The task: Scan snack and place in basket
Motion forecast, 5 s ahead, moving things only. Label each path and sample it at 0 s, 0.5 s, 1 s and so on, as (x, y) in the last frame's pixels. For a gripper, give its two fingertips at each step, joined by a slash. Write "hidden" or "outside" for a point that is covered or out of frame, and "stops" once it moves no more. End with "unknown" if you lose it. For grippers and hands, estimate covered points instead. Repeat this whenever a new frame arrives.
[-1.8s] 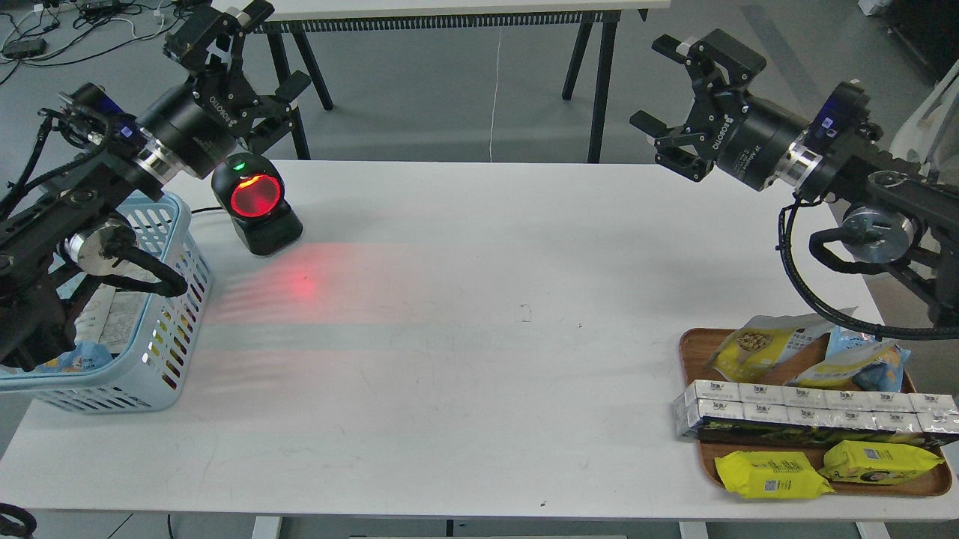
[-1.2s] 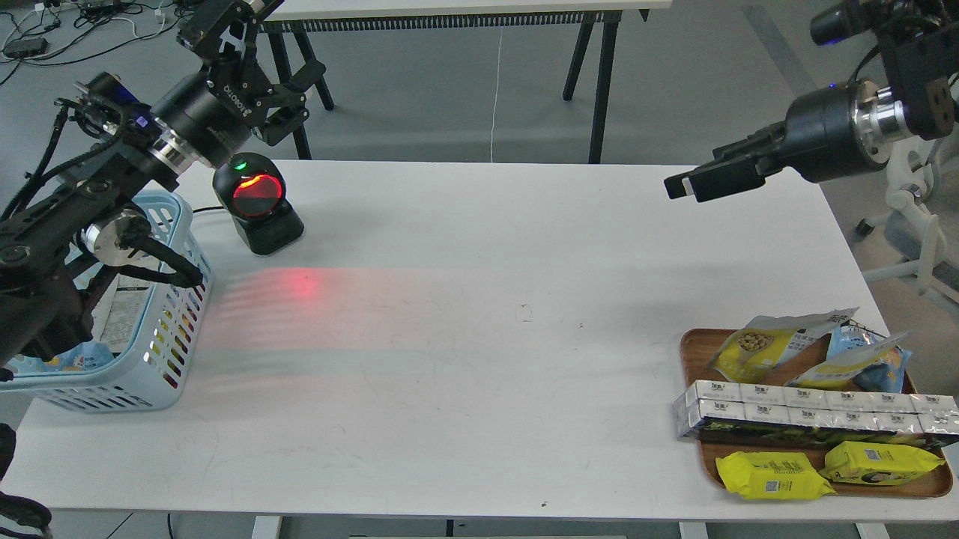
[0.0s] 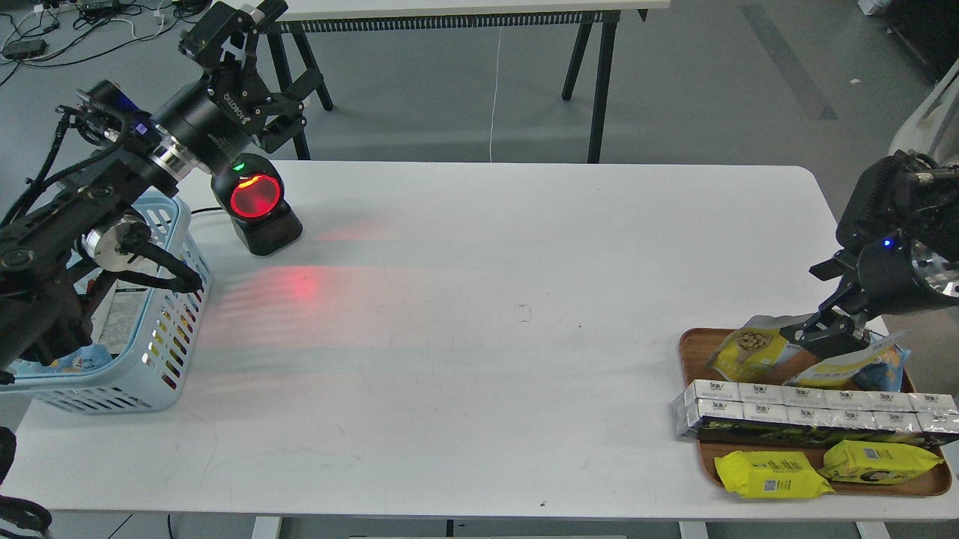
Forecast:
yellow and white snack pouch: (770, 344) (770, 344) (768, 338) (718, 305) (598, 248) (518, 303) (479, 349) stops
robot's left gripper: (297, 26)/(325, 91) (297, 27)/(326, 92) (297, 25)/(325, 89) (296, 23)/(325, 88) (288, 24)/(316, 89) (269, 16)/(299, 81) (268, 16)/(298, 81) outside/(269, 35) outside/(283, 13) (480, 34)/(440, 37) (514, 305)/(499, 239)
robot's right gripper: (790, 335)/(816, 279) (776, 335)/(791, 309) (777, 325)/(778, 325) (764, 292)/(765, 292) (623, 228)/(623, 228) (490, 298)/(490, 298) (475, 349)/(486, 283) (453, 141)/(497, 113) outside outside/(715, 7) outside/(733, 33)

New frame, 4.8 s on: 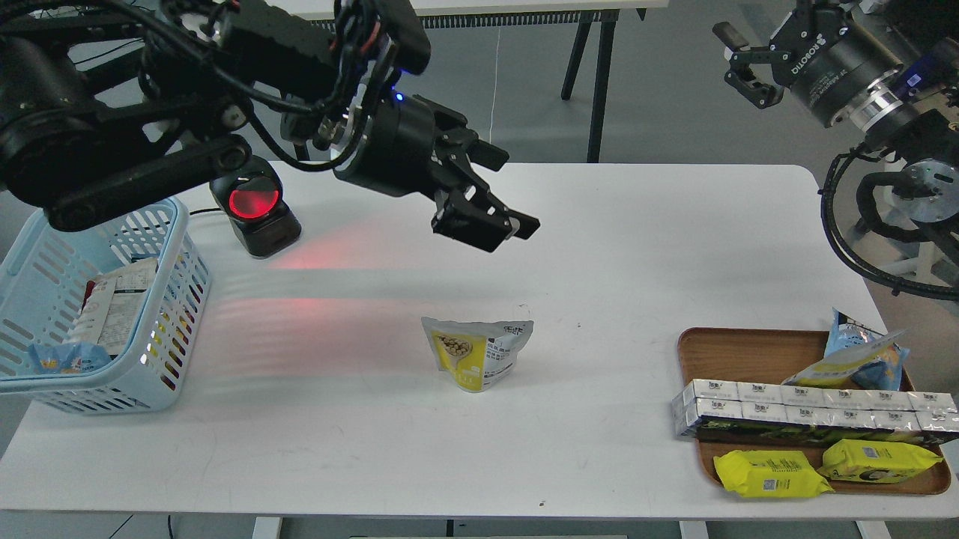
yellow and white snack pouch: (479, 349) (479, 349) (479, 349) (472, 339) (450, 317) (354, 231) (267, 192) (87, 99) (81, 178) (98, 244) (121, 258)
robot's left gripper: (522, 241)/(497, 182) (491, 370)/(482, 307) (493, 363)/(487, 327) (493, 340)/(493, 340) (467, 307)/(467, 307) (367, 223)/(367, 223) (276, 173)/(276, 173) (73, 87)/(73, 87) (63, 173)/(63, 173) (105, 229)/(101, 227) (147, 206)/(93, 186)
robot's right gripper: outside/(721, 28) outside/(737, 40) outside/(739, 46) outside/(756, 45) stops

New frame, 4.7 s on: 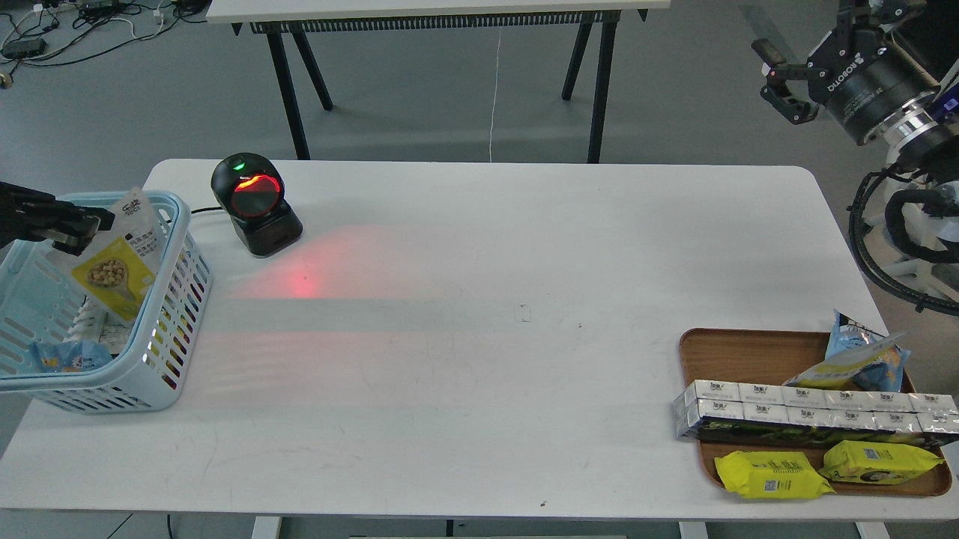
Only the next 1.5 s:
yellow and white snack pouch: (114, 258) (128, 258) stops
robot's left gripper: (121, 239)/(85, 220) (195, 29)/(158, 42) outside/(318, 37) (335, 42)/(343, 95)
robot's right gripper: outside/(760, 44) outside/(753, 42) outside/(696, 58) (646, 30)/(625, 99)

